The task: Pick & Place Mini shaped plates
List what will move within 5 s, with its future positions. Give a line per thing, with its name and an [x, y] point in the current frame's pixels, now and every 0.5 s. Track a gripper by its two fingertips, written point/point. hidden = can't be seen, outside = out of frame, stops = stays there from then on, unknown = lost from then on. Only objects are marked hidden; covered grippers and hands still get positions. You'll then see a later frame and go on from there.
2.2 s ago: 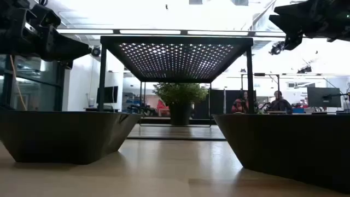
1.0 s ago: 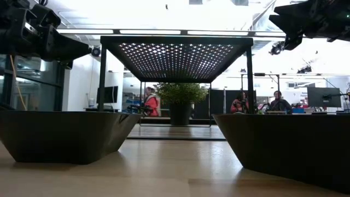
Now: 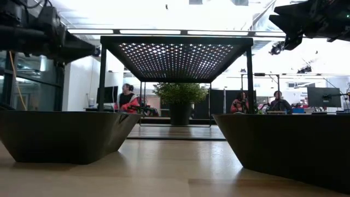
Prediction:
robot's left gripper: [95, 51]/[95, 47] [88, 37]/[93, 24] [106, 8]/outside [98, 45]/[107, 40] [90, 66]/[102, 64] [87, 83]/[99, 83] [83, 93]/[96, 93] [74, 104]/[88, 105] [84, 105]/[96, 106] [80, 112]/[92, 114] [86, 114]/[94, 115]

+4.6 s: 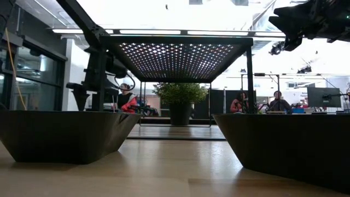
small dark plate: hidden hidden hidden hidden hidden hidden [91, 92] [109, 80] [130, 65] [149, 54] [163, 53]
robot's left gripper: [82, 112]/[93, 114] [85, 114]/[93, 116] [82, 117]/[89, 119] [83, 118]/[86, 118] [82, 118]/[82, 118] [84, 112]/[84, 112] [91, 96]/[91, 96] [110, 74]/[110, 74] [128, 60]/[128, 60] [146, 47]/[146, 47] [157, 50]/[157, 50]

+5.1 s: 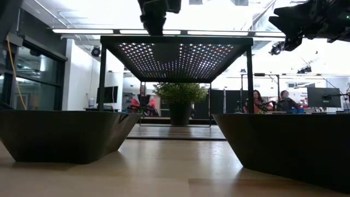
small dark plate: [166, 53] [159, 56] [160, 63] [161, 65] stops
robot's left gripper: [161, 49]/[161, 49] [153, 55]/[153, 55] [154, 60]/[154, 60] [156, 60]/[156, 60] [156, 59]/[156, 59] [158, 59]/[158, 59] [158, 50]/[158, 49] [158, 25]/[160, 23] [150, 13]/[152, 12] [116, 33]/[118, 33] [86, 52]/[88, 51]

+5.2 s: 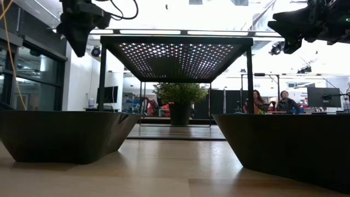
robot's left gripper: [80, 57]/[82, 56] [85, 77]/[94, 75] [82, 99]/[95, 97] [85, 116]/[97, 114] [85, 120]/[97, 119] [87, 120]/[95, 119] [89, 122]/[96, 121] [88, 122]/[96, 121] [91, 122]/[93, 121] [92, 119]/[92, 119] [96, 107]/[96, 107]

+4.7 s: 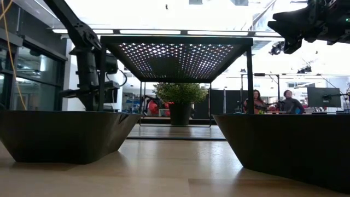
small dark plate: hidden [102, 107] [104, 90] [115, 70] [125, 51] [136, 35] [144, 22] [162, 42] [171, 54] [173, 58] [173, 58]
robot's left gripper: [94, 114]/[94, 114] [96, 101]/[96, 101] [99, 87]/[99, 87] [111, 67]/[111, 67] [119, 51]/[119, 51] [130, 35]/[130, 35] [135, 26]/[135, 26] [160, 42]/[160, 42] [163, 54]/[163, 54] [163, 54]/[163, 54] [160, 56]/[164, 53]

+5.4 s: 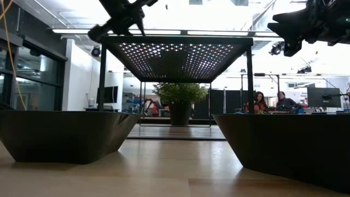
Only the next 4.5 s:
robot's left gripper: [143, 48]/[147, 45] [115, 47]/[119, 45] [99, 58]/[103, 56] [88, 78]/[91, 78] [59, 101]/[64, 101] [56, 110]/[61, 110] [56, 110]/[61, 110] [49, 115]/[55, 115] [56, 120]/[61, 119] [59, 122]/[64, 121]
robot's right gripper: [271, 19]/[267, 25] [272, 17]/[267, 26] [272, 17]/[267, 26] [270, 21]/[266, 30] [268, 25]/[265, 34] [268, 26]/[265, 35] [268, 32]/[265, 41] stops

